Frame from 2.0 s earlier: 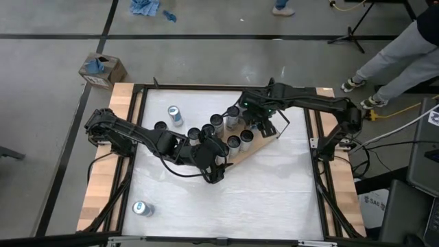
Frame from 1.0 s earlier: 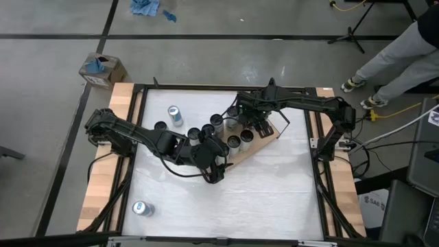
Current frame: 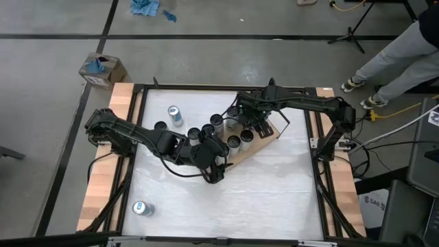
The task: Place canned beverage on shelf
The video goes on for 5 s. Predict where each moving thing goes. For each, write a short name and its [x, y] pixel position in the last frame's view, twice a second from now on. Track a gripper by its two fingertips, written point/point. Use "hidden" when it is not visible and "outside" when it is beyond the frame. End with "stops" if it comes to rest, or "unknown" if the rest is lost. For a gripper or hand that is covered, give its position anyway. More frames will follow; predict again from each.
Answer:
robot's left gripper: [227, 145]/[233, 163] [227, 145]/[233, 163] [227, 145]/[233, 163] [227, 145]/[233, 163] [227, 145]/[233, 163] [227, 143]/[233, 161] [215, 113]/[225, 128] [176, 95]/[191, 102] [165, 92]/[181, 95] [164, 108]/[180, 110] [166, 113]/[181, 113]
robot's right gripper: [255, 128]/[251, 119] [255, 128]/[251, 119] [256, 129]/[251, 118] [256, 129]/[251, 117] [256, 128]/[251, 116] [260, 127]/[256, 113] [270, 121]/[268, 106] [284, 117]/[285, 101] [285, 124]/[287, 109] [279, 133]/[280, 120] [276, 132]/[277, 119]

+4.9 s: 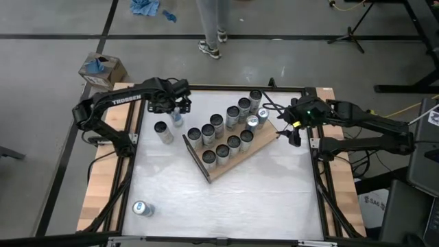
blue and silver beverage can: [176, 116] [176, 116] [176, 116] [177, 116] [177, 116] [182, 108] [195, 92] [215, 100] [236, 141] [238, 176] [229, 193]
robot's left gripper: [166, 111]/[181, 112] [169, 112]/[184, 112] [170, 114]/[185, 113] [172, 114]/[182, 114] [173, 113]/[182, 115] [178, 106]/[187, 108] [187, 81]/[196, 83] [205, 88]/[213, 93] [233, 131]/[238, 140] [237, 170]/[242, 180] [227, 184]/[232, 193]

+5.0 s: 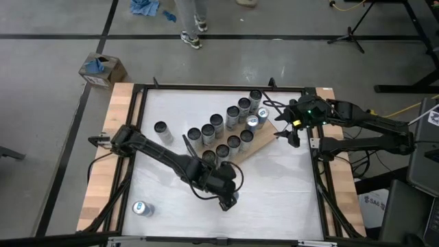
blue and silver beverage can: [229, 193] hidden hidden hidden hidden hidden hidden hidden hidden [214, 197] [214, 197]
robot's left gripper: [227, 184]/[232, 193] [225, 185]/[230, 195] [219, 194]/[224, 203] [212, 194]/[218, 202] [212, 193]/[220, 203] [212, 193]/[221, 203] [214, 190]/[223, 200] [216, 183]/[224, 194] [197, 186]/[203, 198] [181, 199]/[189, 211] [195, 196]/[202, 204]
robot's right gripper: [274, 134]/[275, 121] [274, 134]/[275, 121] [274, 134]/[275, 121] [274, 134]/[275, 121] [274, 134]/[275, 121] [274, 134]/[275, 121] [274, 134]/[275, 121] [274, 134]/[275, 121] [274, 134]/[275, 121] [271, 144]/[271, 130] [269, 159]/[267, 144]

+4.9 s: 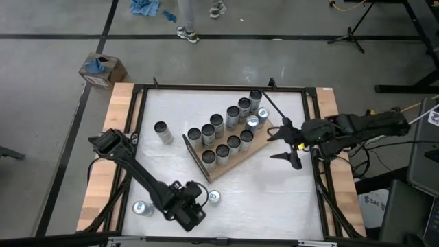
blue and silver beverage can: [214, 197] [215, 196] [222, 193] [223, 193] stops
robot's left gripper: [192, 198]/[200, 207] [202, 194]/[209, 200] [211, 190]/[218, 196] [210, 191]/[217, 198] [208, 194]/[215, 201] [208, 194]/[214, 201] [208, 192]/[215, 199] [209, 191]/[215, 198] [210, 188]/[217, 195] stops
robot's right gripper: [270, 157]/[267, 142] [262, 168]/[261, 153] [253, 175]/[252, 160] [246, 182]/[245, 167] [247, 195]/[244, 180] [241, 197]/[242, 182] [231, 207]/[233, 192] [228, 203]/[232, 189] [226, 199]/[231, 186] [222, 199]/[227, 185] [220, 196]/[225, 183]

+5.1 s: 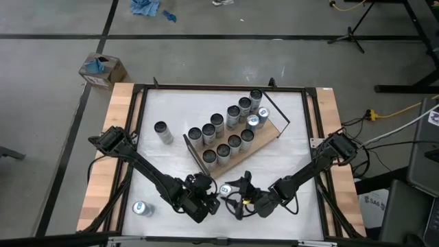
blue and silver beverage can: [226, 191] [227, 188] [244, 176] [256, 163] [268, 150] [281, 137] [278, 132] [272, 133] [267, 133] [263, 134] [262, 135]
robot's right gripper: [220, 196]/[225, 183] [222, 192]/[226, 182] [240, 180]/[244, 170] [267, 153]/[272, 144] [277, 142]/[283, 135] [278, 136]/[284, 130] [275, 129]/[283, 124] [267, 133]/[274, 126] [263, 131]/[270, 124] [259, 133]/[264, 127] [258, 135]/[264, 128]

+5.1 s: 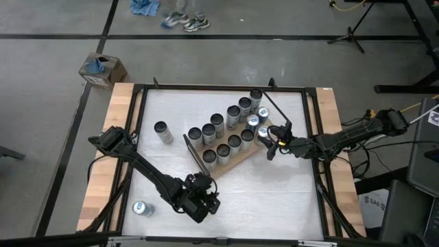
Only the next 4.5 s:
blue and silver beverage can: [262, 135] [263, 134] [266, 132] [269, 129] [273, 127] stops
robot's right gripper: [258, 135]/[264, 128] [260, 133]/[266, 126] [263, 132]/[269, 125] [271, 128]/[277, 122] [269, 126]/[276, 119] [268, 126]/[275, 118] stops

